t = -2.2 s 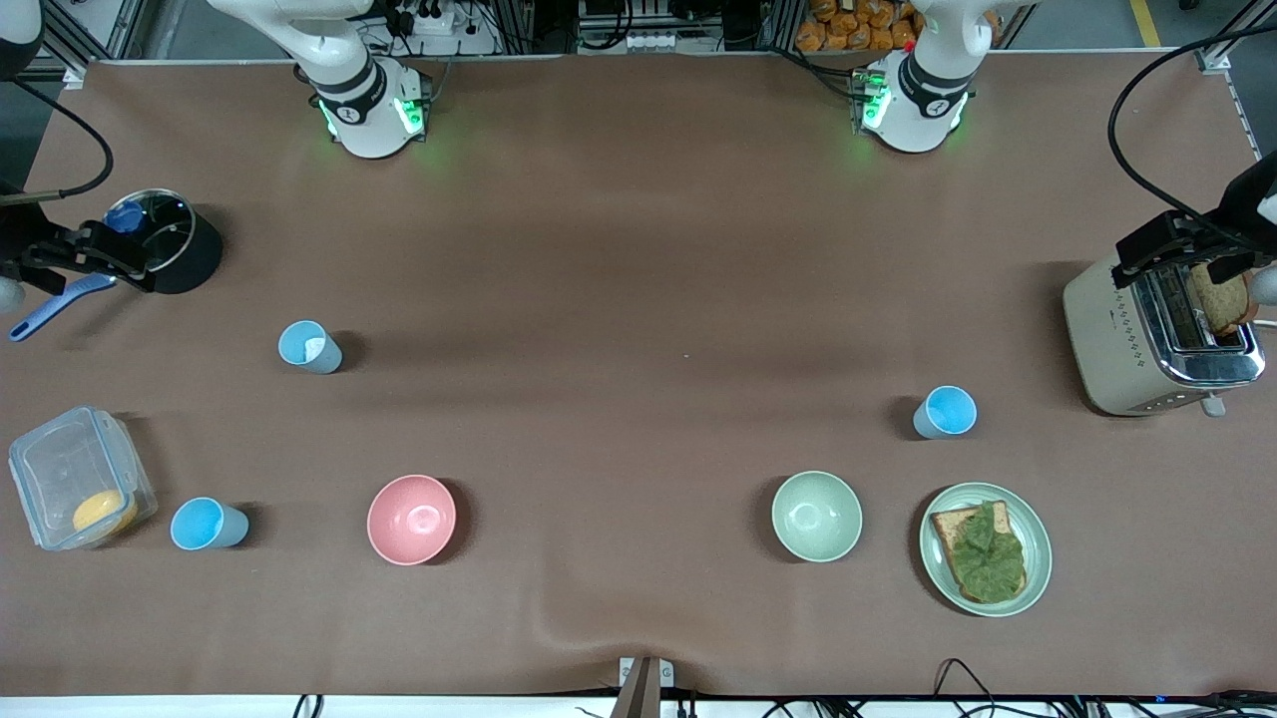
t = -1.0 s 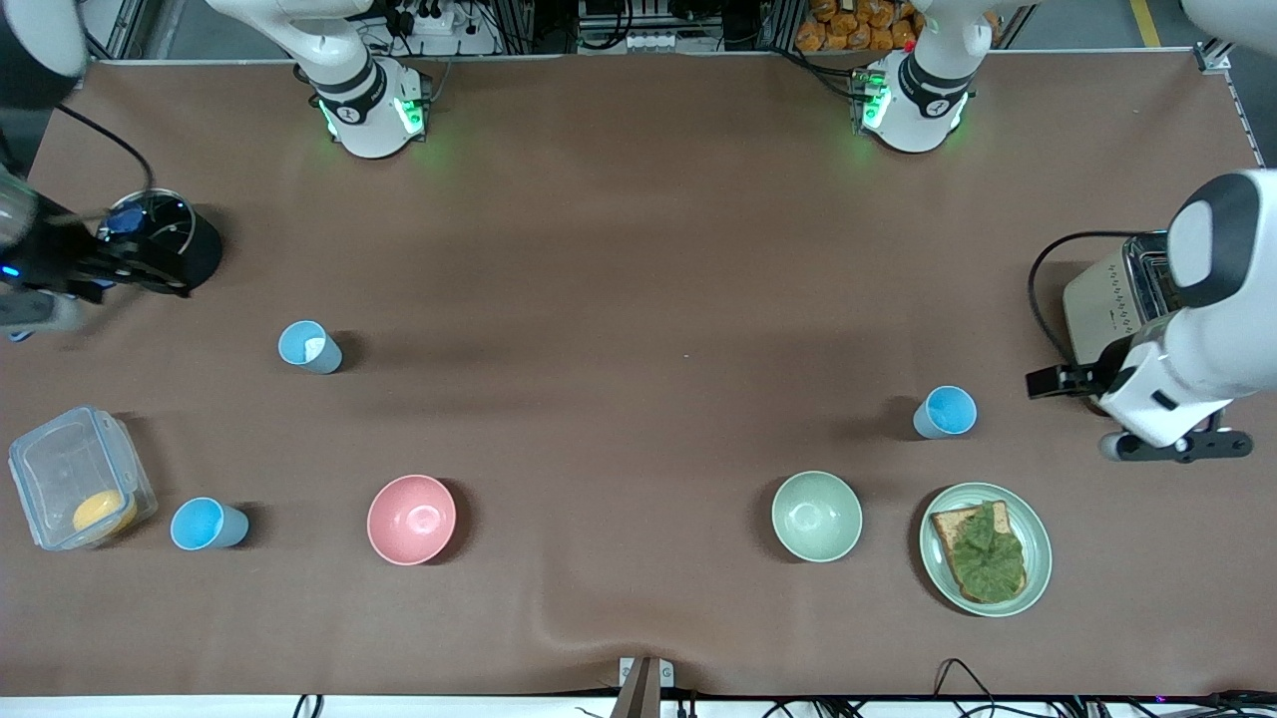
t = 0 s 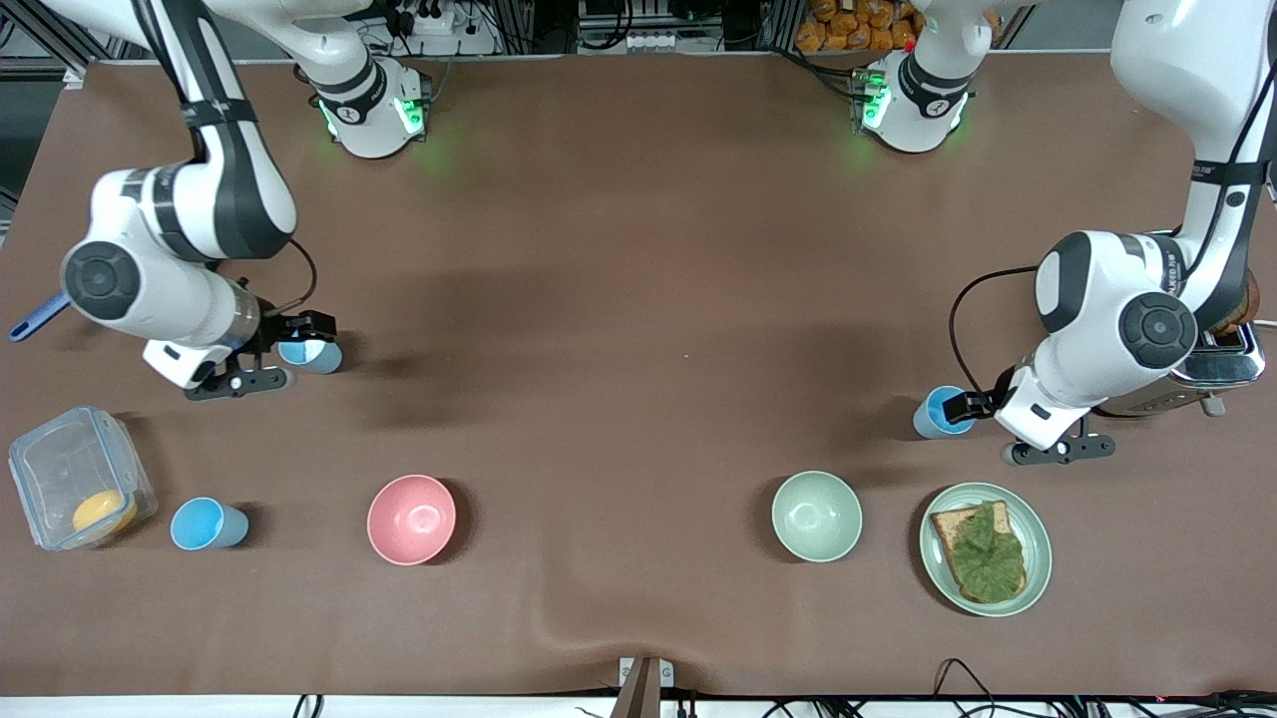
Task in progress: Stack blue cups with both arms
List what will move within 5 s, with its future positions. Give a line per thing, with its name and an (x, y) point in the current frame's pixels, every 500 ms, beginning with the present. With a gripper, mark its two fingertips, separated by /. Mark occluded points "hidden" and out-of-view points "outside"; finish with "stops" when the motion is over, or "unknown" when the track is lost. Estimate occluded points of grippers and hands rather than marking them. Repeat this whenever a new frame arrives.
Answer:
pale blue cup: (309, 347) (309, 347) (309, 347) (311, 347) (315, 347) (319, 347) (462, 337) hidden hidden hidden (593, 343)
bright blue cup: (946, 413) (946, 413) (946, 413) (950, 418) (961, 430) (971, 442) (1009, 433) (1032, 392) (1053, 340) (1063, 318) (1051, 316)
robot's left gripper: (953, 419)/(1010, 413) (957, 414)/(1012, 405) (945, 417)/(998, 408) (941, 419)/(987, 412) (957, 420)/(964, 419) (990, 442)/(992, 442) (1039, 435)/(1041, 435) (1060, 393)/(1062, 393) (1082, 336)/(1084, 335) (1088, 314)/(1090, 314) (1083, 316)/(1085, 315)
robot's right gripper: (267, 345)/(326, 336) (290, 341)/(345, 332) (301, 342)/(354, 334) (309, 344)/(351, 337) (329, 341)/(332, 340) (329, 339)/(330, 339) (478, 328)/(480, 328) (586, 316)/(588, 316) (605, 342)/(607, 342) (608, 336)/(635, 341) (555, 339)/(611, 348)

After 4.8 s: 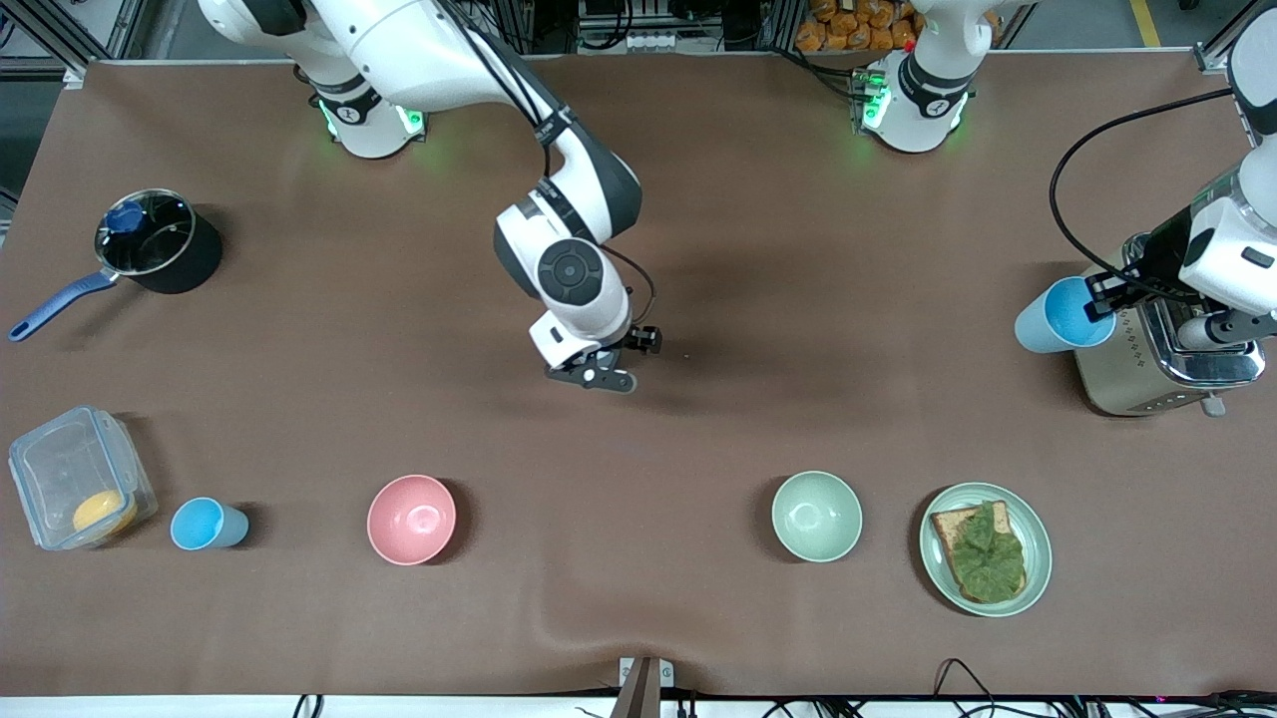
bright blue cup: (1063, 317) (1026, 310) (906, 271) (788, 263) (683, 275) (615, 308) (603, 318) (590, 327) stops
robot's left gripper: (1090, 315)/(1092, 315) (1062, 314)/(1064, 314) (934, 264)/(936, 264) (806, 261)/(808, 260) (703, 269)/(705, 269) (632, 300)/(634, 299) (616, 307)/(618, 306) (609, 316)/(610, 315) (604, 321)/(606, 321) (596, 329)/(617, 321) (671, 404)/(730, 378)
robot's right gripper: (594, 340)/(641, 348) (488, 329)/(550, 335) (343, 316)/(413, 318) (179, 307)/(250, 314) (94, 293)/(170, 297) stops

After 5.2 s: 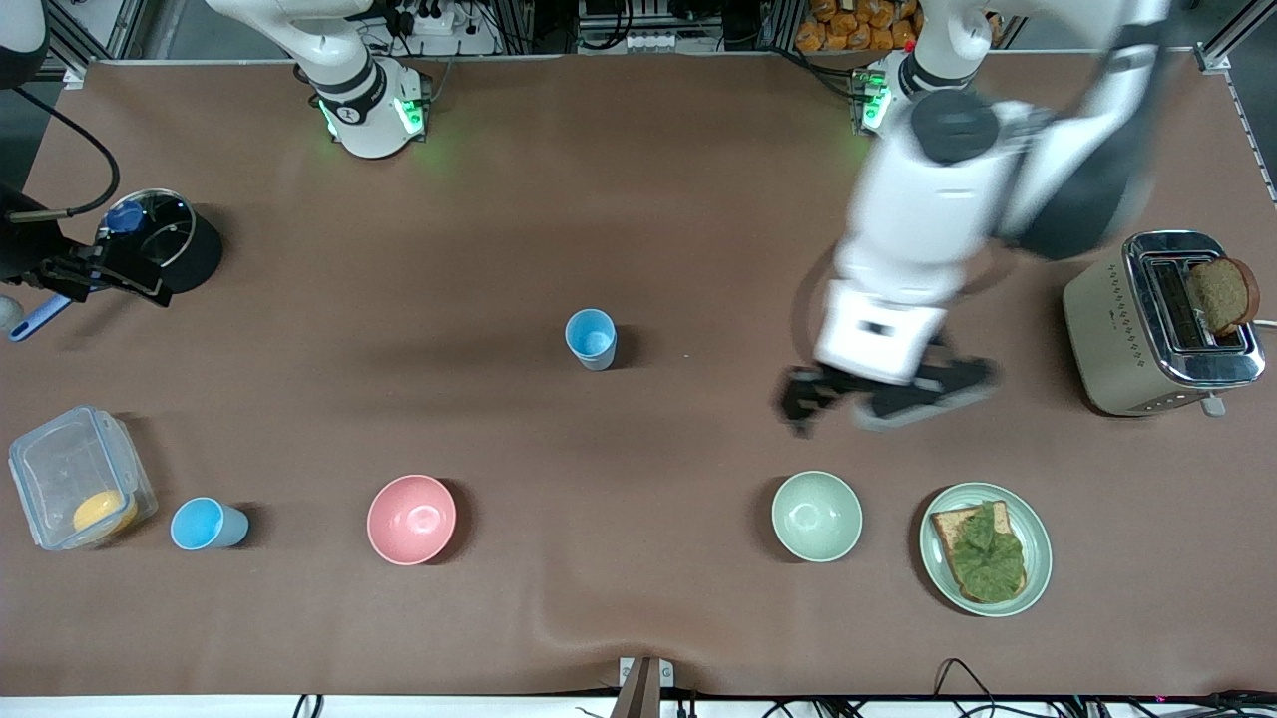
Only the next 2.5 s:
robot's left gripper: (788, 429)/(857, 406) (953, 415)/(1028, 391) (1000, 378)/(1076, 355) (1090, 315)/(1169, 304) (1097, 291)/(1178, 284) (1102, 280)/(1184, 274)

